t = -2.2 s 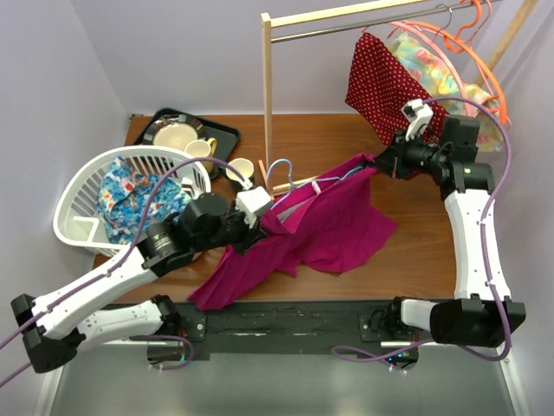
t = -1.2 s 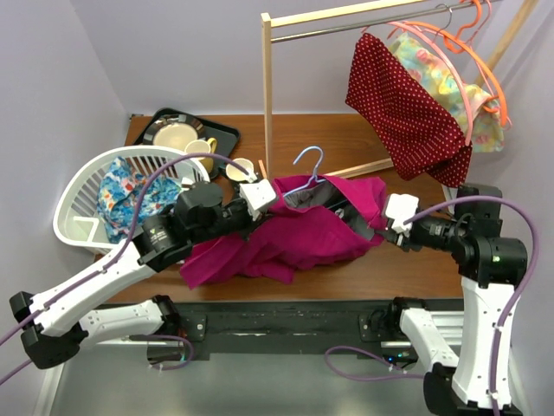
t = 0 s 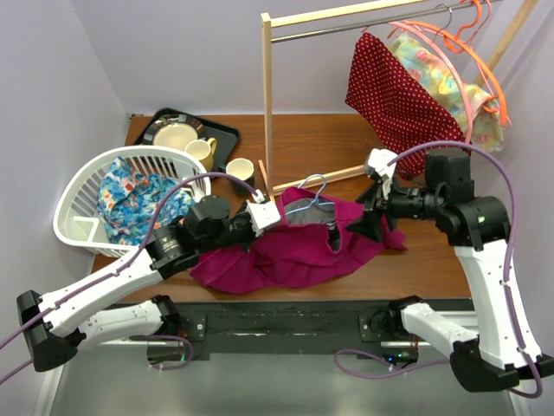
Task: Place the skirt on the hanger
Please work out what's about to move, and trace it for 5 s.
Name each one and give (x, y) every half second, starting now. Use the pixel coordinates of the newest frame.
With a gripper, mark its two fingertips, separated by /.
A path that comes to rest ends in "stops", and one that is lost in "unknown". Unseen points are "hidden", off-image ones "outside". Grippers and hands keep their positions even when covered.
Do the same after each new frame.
magenta skirt: (297, 243) (299, 243) (295, 242) (300, 233) (291, 235) (302, 244) (328, 247) (355, 218) (354, 148) (342, 133) (324, 131)
blue wire hanger: (312, 204) (316, 196) (317, 190) (307, 187) (312, 203) (310, 216) (335, 215) (355, 172) (351, 88) (336, 77) (323, 82)
robot's left gripper: (274, 225)/(274, 226) (281, 227)/(282, 228) (284, 225)/(285, 226) (273, 212)/(273, 213) (276, 215)/(277, 216) (275, 227)/(276, 228) (255, 195)/(270, 233) (281, 199)/(299, 230) (239, 207)/(261, 236) (230, 216)/(252, 243) (230, 219)/(252, 246)
robot's right gripper: (346, 226)/(356, 201) (333, 210)/(348, 193) (353, 191)/(353, 190) (355, 230)/(355, 229) (352, 237)/(355, 197) (332, 226)/(331, 218) (364, 219)/(364, 217) (378, 192)/(379, 191) (370, 107)/(371, 106) (353, 96)/(355, 95) (337, 107)/(350, 97)

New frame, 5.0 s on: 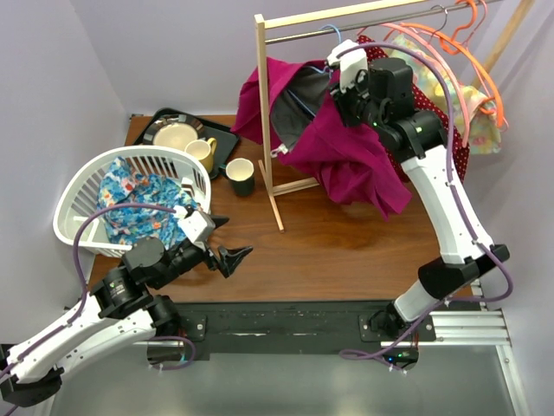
pink wire hanger: (470, 62) (471, 62) (476, 60) (475, 60) (473, 61) (472, 63) (473, 64) (474, 63) (473, 63) (478, 67) (480, 68)
robot's left gripper: (230, 219)/(252, 246) (231, 219)/(253, 246) (237, 219)/(259, 245) (239, 224)/(260, 251) (241, 225)/(261, 252) (242, 226)/(262, 253) (243, 226)/(263, 254) stops
robot's right gripper: (338, 104)/(347, 98) (365, 116)/(397, 95) (464, 96)/(494, 93) (501, 78)/(526, 76) (511, 84)/(528, 82) (487, 99)/(497, 96) (480, 93)/(501, 87) (472, 97)/(482, 95) (482, 91)/(483, 91) (497, 95)/(498, 95) (496, 96)/(496, 96)

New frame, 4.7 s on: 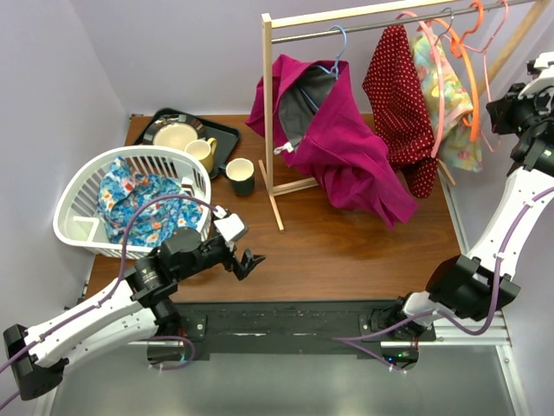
pink wire hanger: (480, 69) (480, 66) (481, 63) (482, 59) (484, 61) (488, 60) (498, 58) (511, 62) (519, 69) (454, 66) (369, 118)
robot's left gripper: (245, 228)/(264, 255) (246, 229)/(265, 256) (246, 229)/(265, 256) (247, 230)/(265, 257) (247, 230)/(265, 257) (248, 230)/(266, 258) (249, 231)/(267, 258) (249, 232)/(267, 259) (247, 228)/(265, 256) (243, 222)/(261, 252) (217, 196)/(241, 230)
robot's right gripper: (492, 104)/(492, 104) (497, 87)/(498, 87) (489, 97)/(490, 97) (493, 96)/(494, 96) (496, 97)/(497, 97) (497, 97)/(498, 97) (501, 91)/(502, 91) (520, 105)/(520, 105) (533, 121)/(534, 122) (476, 116)/(477, 116) (420, 158)/(421, 157)

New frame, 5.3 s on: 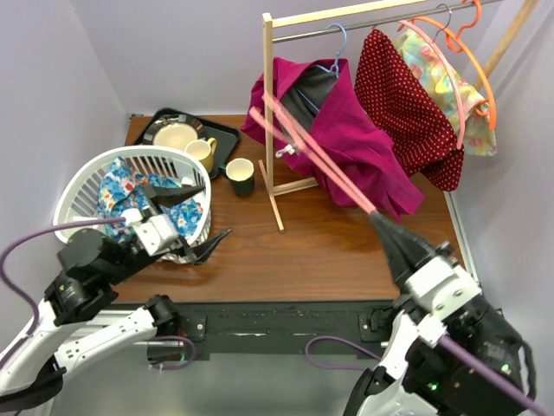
pink wire hanger: (310, 154) (324, 199) (338, 244) (340, 249) (341, 249) (339, 248) (334, 246) (316, 280) (324, 258) (325, 250) (326, 243)
robot's left gripper: (207, 186)/(232, 226) (229, 185)/(251, 224) (253, 184)/(272, 220) (283, 221)/(294, 249) (306, 212)/(314, 233) (311, 222)/(312, 226) (298, 232)/(298, 232) (278, 265)/(278, 265) (281, 248)/(281, 248) (280, 238)/(280, 238) (235, 191)/(263, 214)
robot's right gripper: (377, 207)/(378, 206) (385, 200)/(385, 199) (383, 192)/(383, 192) (376, 195)/(381, 185) (350, 222)/(359, 206) (352, 225)/(363, 208) (355, 226)/(370, 209) (351, 236)/(364, 219) (337, 255)/(345, 233) (334, 246)/(334, 246) (338, 240)/(338, 240)

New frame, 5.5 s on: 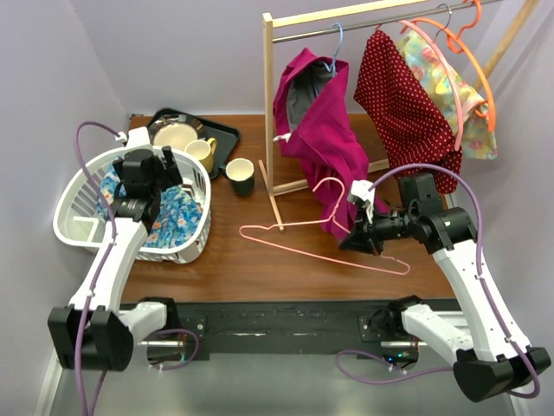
pink wire hanger: (327, 236) (327, 236) (329, 236) (340, 225) (375, 193) (405, 170) (407, 172) (391, 182) (358, 204) (348, 222) (350, 225)
blue floral skirt: (147, 205) (147, 206) (144, 195) (138, 145) (213, 166) (280, 220) (296, 250) (299, 268) (296, 287) stops
robot's left gripper: (140, 178)/(170, 170) (106, 200)/(132, 193) (110, 172)/(110, 172) (86, 81)/(86, 81) (192, 82)/(192, 82) (300, 173)/(300, 173) (323, 174)/(323, 174) (255, 287)/(267, 292) (240, 264)/(261, 267) (230, 266)/(250, 267) (255, 262)/(255, 262)
robot's right gripper: (340, 246)/(340, 245) (340, 246)/(340, 245) (341, 248)/(341, 247) (351, 232)/(351, 232) (391, 196)/(392, 195) (418, 180)/(419, 180) (421, 181)/(422, 181) (404, 189)/(405, 189) (363, 220)/(364, 219) (359, 230)/(359, 229) (361, 230)/(361, 229)

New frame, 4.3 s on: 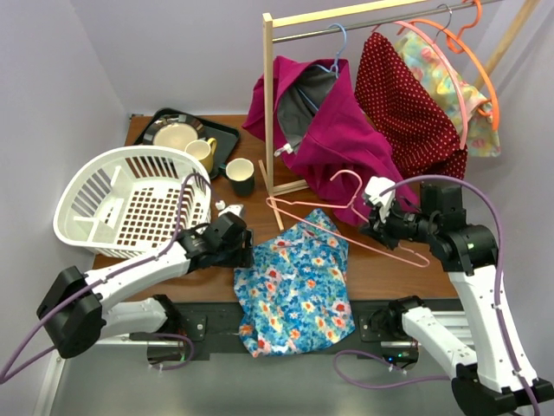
magenta skirt: (326, 136) (325, 139) (327, 141) (334, 145) (324, 139) (311, 144) (307, 149) (311, 147) (315, 151) (317, 144) (322, 139)
blue wire hanger: (329, 80) (330, 80) (330, 79) (330, 80) (324, 80) (317, 81) (319, 78) (324, 76) (327, 77) stops
pink wire hanger: (348, 222) (349, 224) (362, 216) (405, 167) (388, 177) (359, 189) (323, 221) (310, 247) (306, 257) (303, 265) (317, 251)
blue floral skirt: (296, 287) (296, 286) (294, 273) (291, 233) (300, 278) (306, 307) stops
robot's left gripper: (231, 260)/(252, 261) (249, 269)/(249, 269) (266, 216)/(266, 216) (306, 165)/(306, 165) (286, 227)/(286, 227) (242, 285)/(245, 285) (225, 259)/(240, 260) (221, 240)/(238, 250) (238, 219)/(247, 251) (253, 232)/(253, 242) (258, 261)/(258, 261)
robot's right gripper: (360, 229)/(360, 228) (360, 230)/(360, 229) (370, 227)/(371, 227) (429, 175)/(430, 174) (426, 180)/(427, 179) (351, 231)/(351, 231) (329, 269)/(329, 268) (329, 285)/(329, 284) (325, 290)/(325, 289) (323, 292)/(322, 291) (332, 256)/(331, 251)

